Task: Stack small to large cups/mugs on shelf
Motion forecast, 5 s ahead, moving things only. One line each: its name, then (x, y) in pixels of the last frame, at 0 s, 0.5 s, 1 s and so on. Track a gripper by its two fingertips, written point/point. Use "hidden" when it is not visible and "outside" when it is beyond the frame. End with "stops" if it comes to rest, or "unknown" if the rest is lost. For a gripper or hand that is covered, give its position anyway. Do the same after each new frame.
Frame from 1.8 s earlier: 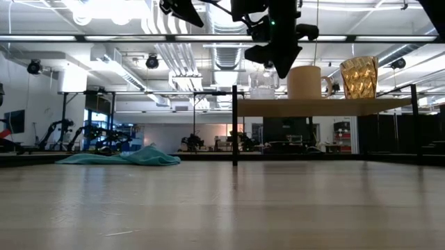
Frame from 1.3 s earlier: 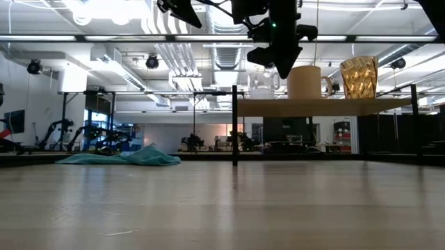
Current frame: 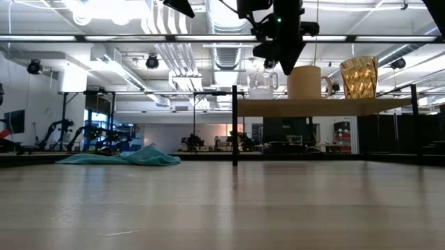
robot's left gripper: (194, 15)/(194, 15) (194, 15)/(194, 15) (195, 16)/(195, 16) (195, 16)/(195, 16) (195, 16)/(195, 16) (195, 16)/(195, 16) (194, 17)/(194, 17) (194, 17)/(194, 17) outside outside outside
robot's right gripper: (288, 75)/(288, 74) (282, 65)/(282, 65) (277, 73)/(277, 73) (280, 81)/(280, 81) (285, 85)/(285, 85) (292, 85)/(292, 85) (288, 79)/(288, 79) (281, 56)/(281, 56) outside outside outside

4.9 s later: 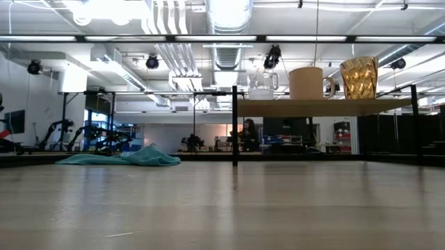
robot's left gripper: outside outside (68, 26)/(68, 26) (87, 43)/(87, 43) (108, 62)/(108, 62) (120, 78)/(120, 78) (121, 85)/(121, 85) stops
robot's right gripper: outside outside outside (380, 3)/(380, 3) (376, 15)/(375, 15) (375, 16)/(375, 17) (375, 22)/(374, 23) stops

